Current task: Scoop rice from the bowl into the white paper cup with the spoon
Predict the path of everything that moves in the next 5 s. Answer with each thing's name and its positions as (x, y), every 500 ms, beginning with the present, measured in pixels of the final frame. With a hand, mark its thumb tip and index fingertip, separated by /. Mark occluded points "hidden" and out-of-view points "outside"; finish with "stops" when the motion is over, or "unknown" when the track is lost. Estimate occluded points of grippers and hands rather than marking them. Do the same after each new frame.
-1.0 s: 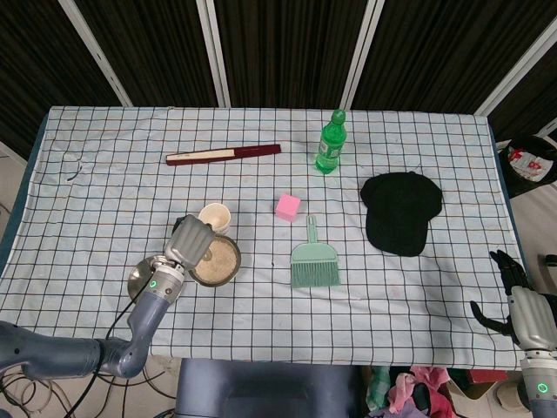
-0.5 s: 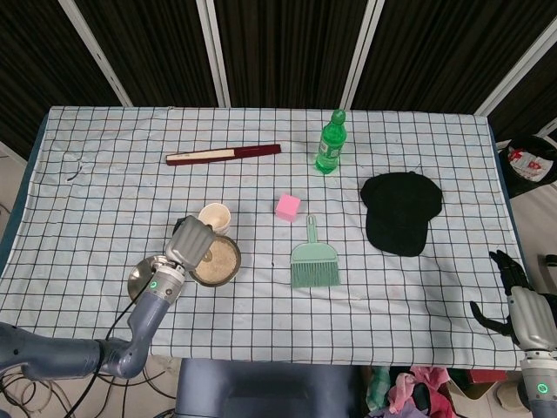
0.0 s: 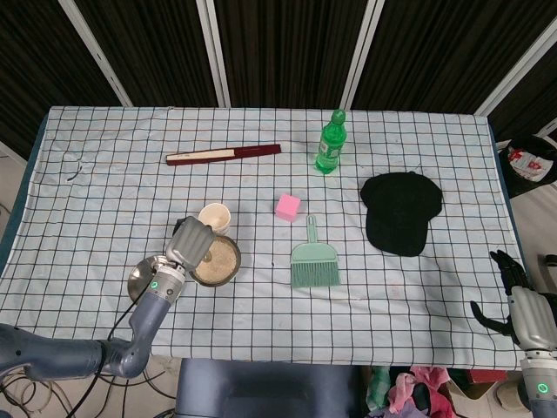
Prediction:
small spoon: (195, 243) (197, 245) (204, 250) (205, 253) (201, 255) (195, 255) (190, 250) (191, 245) (199, 228) (199, 206) (195, 205)
left robot hand: (209, 230)/(195, 237) (212, 232)/(198, 239) (220, 239)/(207, 244) (220, 240)/(207, 246) (213, 237)/(202, 246) (203, 233)/(193, 245) (193, 229)/(183, 241) (191, 224)/(182, 236) (199, 206)/(191, 219) (201, 185)/(192, 199) (197, 184)/(188, 196)

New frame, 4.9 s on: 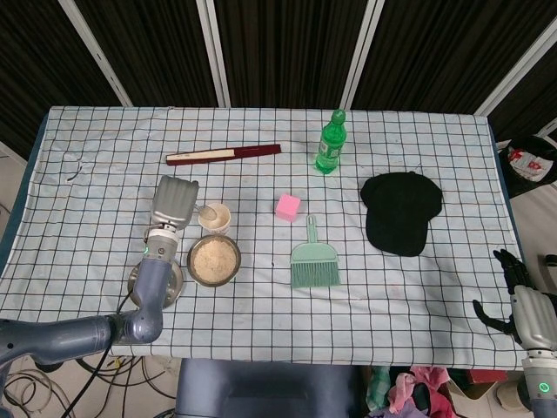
small spoon: (194, 206) (197, 203) (202, 202) (206, 200) (204, 199) (198, 203) (177, 229) (151, 264) (151, 279) stops
left robot hand: (195, 184)/(187, 197) (203, 183)/(193, 195) (214, 185)/(201, 193) (219, 191)/(206, 192) (218, 191)/(205, 192) (212, 193)/(199, 197) (190, 211)/(178, 220) (163, 243)/(151, 254) (153, 259)/(144, 269) (147, 252)/(137, 264) (110, 291)/(117, 233)

